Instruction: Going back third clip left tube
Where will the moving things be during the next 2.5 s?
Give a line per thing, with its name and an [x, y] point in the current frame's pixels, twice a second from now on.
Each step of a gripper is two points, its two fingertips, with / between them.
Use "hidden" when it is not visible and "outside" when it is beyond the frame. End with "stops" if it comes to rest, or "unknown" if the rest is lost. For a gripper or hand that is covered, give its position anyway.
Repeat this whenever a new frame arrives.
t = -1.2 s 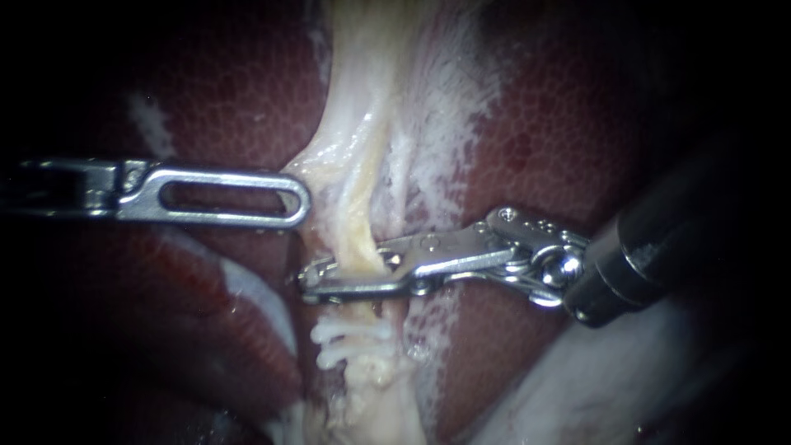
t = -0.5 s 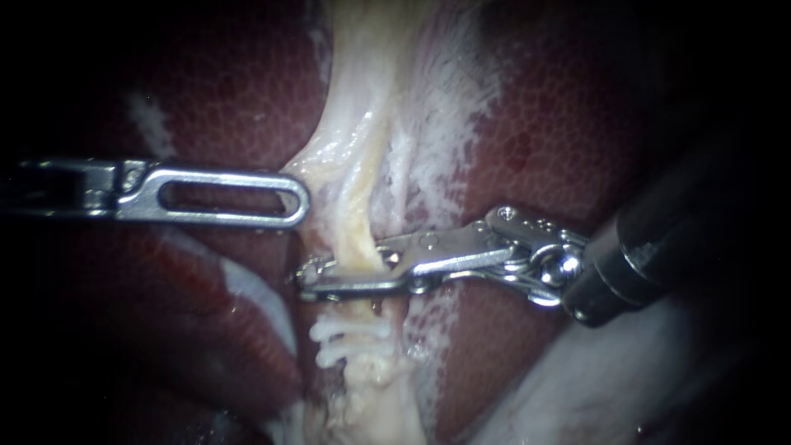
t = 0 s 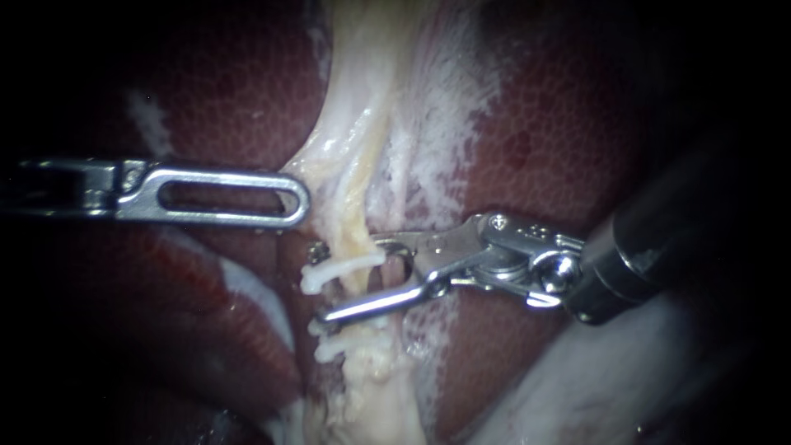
white surgical clip: [339, 271] [339, 273] [340, 274] [342, 273] [353, 271] [365, 269]
pale yellowish duct tissue: [352, 208] [351, 208] [351, 209] [352, 209] [361, 210] [372, 210]
left gripper: [308, 203]/[300, 203] [306, 203]/[298, 203] [305, 203]/[297, 203] [306, 202]/[299, 202] [322, 209]/[315, 208] [344, 217]/[336, 216]
right gripper: [311, 250]/[319, 323] [386, 239]/[392, 312] [464, 225]/[470, 307] [482, 218]/[488, 308] stops

